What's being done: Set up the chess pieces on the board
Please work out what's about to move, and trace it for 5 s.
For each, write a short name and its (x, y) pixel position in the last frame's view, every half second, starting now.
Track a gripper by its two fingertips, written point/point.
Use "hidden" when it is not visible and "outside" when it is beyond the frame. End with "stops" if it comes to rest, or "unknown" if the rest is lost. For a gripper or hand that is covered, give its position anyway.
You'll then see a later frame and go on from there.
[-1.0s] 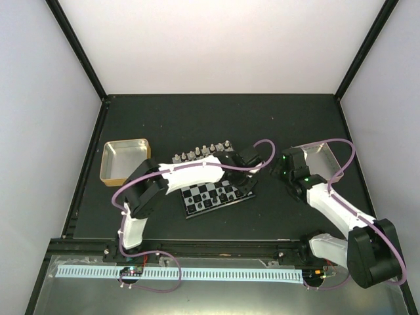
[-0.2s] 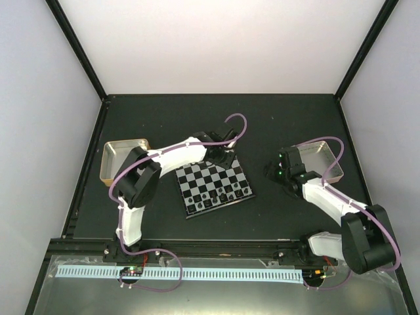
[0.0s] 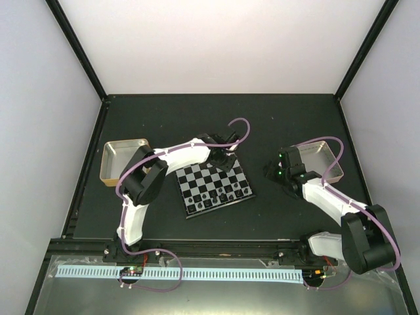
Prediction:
left gripper: (227, 171)/(232, 167) (228, 170)/(233, 166) (224, 171)/(229, 166) (220, 155)/(224, 144) (211, 142)/(215, 135) (216, 142)/(218, 136) (212, 140)/(215, 135) (199, 141)/(200, 135) (186, 156)/(184, 151) (182, 166)/(180, 162) (182, 169)/(180, 165)
right gripper: (264, 173)/(267, 165) (264, 174)/(267, 166) (260, 172)/(263, 163) (240, 164)/(238, 153) (220, 152)/(233, 141) (214, 151)/(224, 142) (217, 143)/(220, 138) (229, 138)/(228, 132) (241, 158)/(239, 147) (242, 177)/(239, 168) (241, 184)/(238, 177)

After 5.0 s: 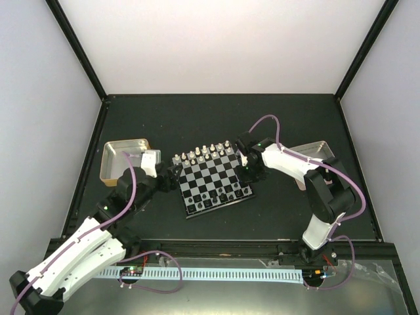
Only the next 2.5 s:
left gripper: (182, 169)/(180, 165) (183, 169)/(182, 165) (183, 172)/(181, 168) (174, 167)/(164, 165) (152, 166)/(125, 166) (139, 172)/(113, 171)
right gripper: (241, 184)/(238, 177) (241, 184)/(238, 177) (243, 181)/(240, 172) (262, 173)/(262, 154) (290, 178)/(293, 160) (301, 182)/(303, 163)

